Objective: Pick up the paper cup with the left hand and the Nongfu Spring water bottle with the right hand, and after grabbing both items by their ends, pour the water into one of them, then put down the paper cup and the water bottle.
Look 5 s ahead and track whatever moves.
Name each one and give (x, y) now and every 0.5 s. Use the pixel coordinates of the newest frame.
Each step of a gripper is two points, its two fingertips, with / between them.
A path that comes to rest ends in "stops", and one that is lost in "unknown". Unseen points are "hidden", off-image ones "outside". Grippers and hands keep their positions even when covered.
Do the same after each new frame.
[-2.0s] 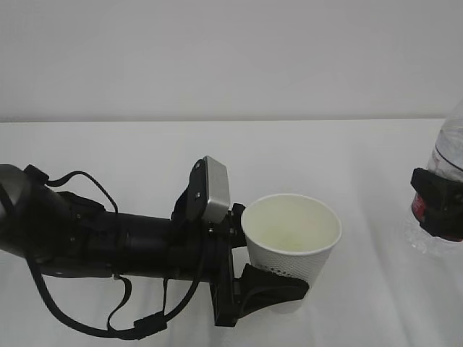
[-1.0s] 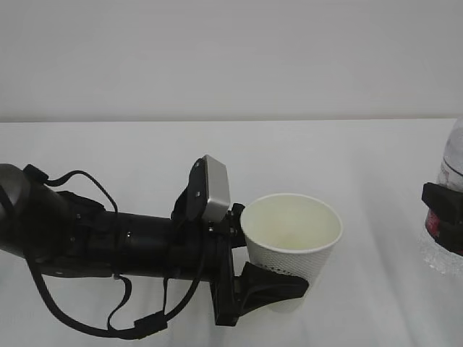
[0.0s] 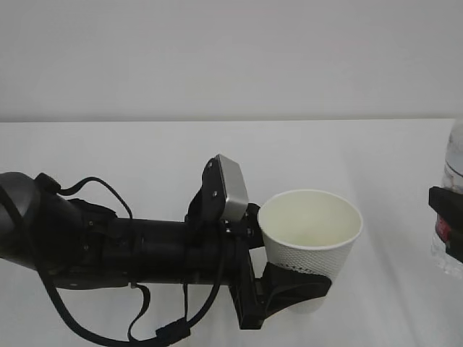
white paper cup: (309, 246) (320, 258) (327, 265) (328, 264) (331, 265) stops
clear plastic water bottle with red label: (462, 194) (462, 181) (462, 169) (461, 162) (459, 160) (457, 158) (453, 165) (451, 167) (449, 168) (449, 162) (449, 162)
robot's left gripper: (304, 241)/(323, 282) (314, 253)/(334, 298) (318, 261)/(339, 307) (321, 256)/(342, 302) (326, 254)/(346, 301) (328, 262)/(346, 311) stops
robot's right gripper: (437, 197)/outside (435, 201)/outside (433, 192)/outside (433, 182)/(462, 159) (433, 183)/(462, 157) (434, 184)/(461, 156) (435, 185)/(460, 154) (436, 184)/(459, 152) (437, 180)/(458, 147) (437, 172)/(458, 138) (439, 170)/(459, 136)

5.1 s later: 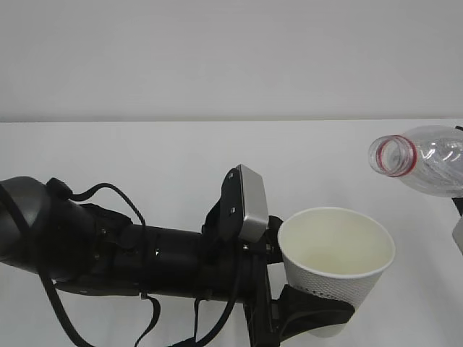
clear plastic water bottle with red label: (449, 162) (449, 160) (449, 159) (446, 147) (446, 141) (447, 139) (447, 137) (446, 138) (446, 136) (447, 131) (447, 129)
robot's left gripper: (328, 262)/(346, 310) (328, 262)/(346, 310) (328, 262)/(346, 310) (328, 262)/(346, 310) (328, 262)/(346, 310) (328, 261)/(346, 308) (328, 261)/(346, 308) (328, 261)/(346, 308) (327, 256)/(346, 302) (326, 254)/(346, 299) (326, 253)/(346, 298)
robot's right gripper: (441, 169)/(461, 134) (444, 165)/outside (446, 163)/outside (447, 146)/outside (445, 142)/outside (446, 138)/outside (447, 136)/outside (448, 135)/outside (449, 133)/outside (452, 123)/outside (452, 123)/outside

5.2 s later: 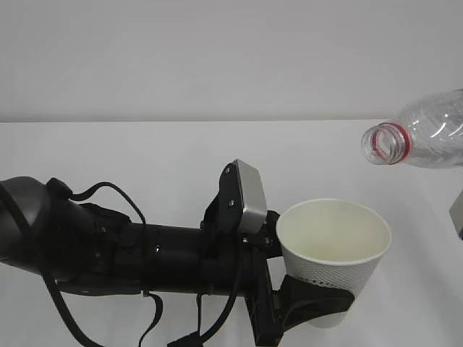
clear plastic water bottle with red label: (447, 129) (448, 127) (448, 124) (448, 121) stops
robot's right gripper: (452, 123)/outside (452, 120)/outside (453, 117)/outside (454, 116)/outside (454, 113)/outside (455, 113)/outside (456, 112)/outside (456, 112)/outside stops

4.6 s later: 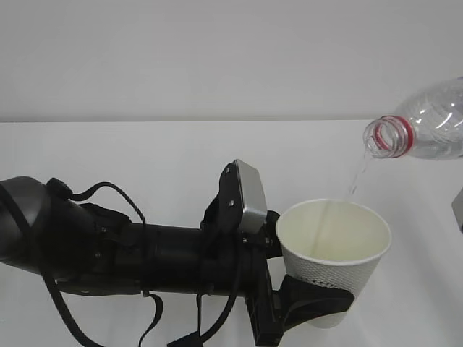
clear plastic water bottle with red label: (449, 118) (449, 117) (450, 116) (450, 115) (450, 114) (450, 114) (450, 114) (450, 113) (451, 111) (452, 110) (453, 108)
robot's right gripper: (457, 109)/outside (457, 109)/outside (458, 107)/outside (458, 106)/outside (458, 105)/outside (458, 105)/outside (459, 104)/outside (459, 104)/outside (460, 101)/outside stops

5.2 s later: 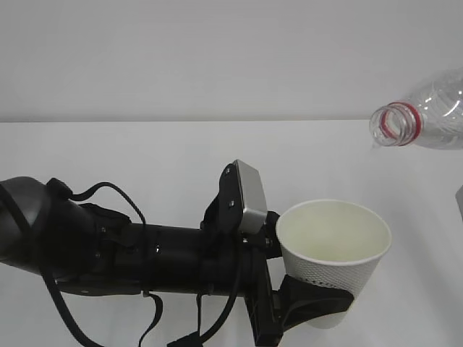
clear plastic water bottle with red label: (454, 107) (453, 109) (447, 114) (444, 115) (446, 108) (446, 107) (447, 107) (447, 105) (448, 103) stops
robot's right gripper: outside (462, 99)/outside (456, 106)/outside (455, 105)/outside (458, 97)/outside (458, 97)/outside (459, 95)/outside (460, 93)/outside (461, 91)/outside stops

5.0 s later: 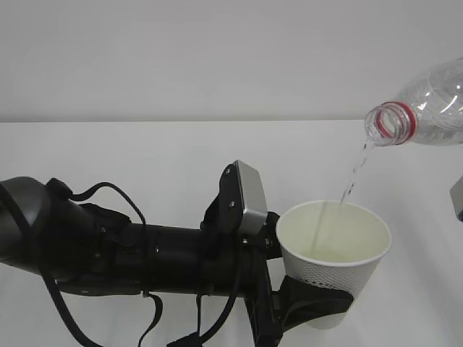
robot's right gripper: (462, 88)/outside (462, 86)/outside (462, 85)/outside outside outside outside outside stops

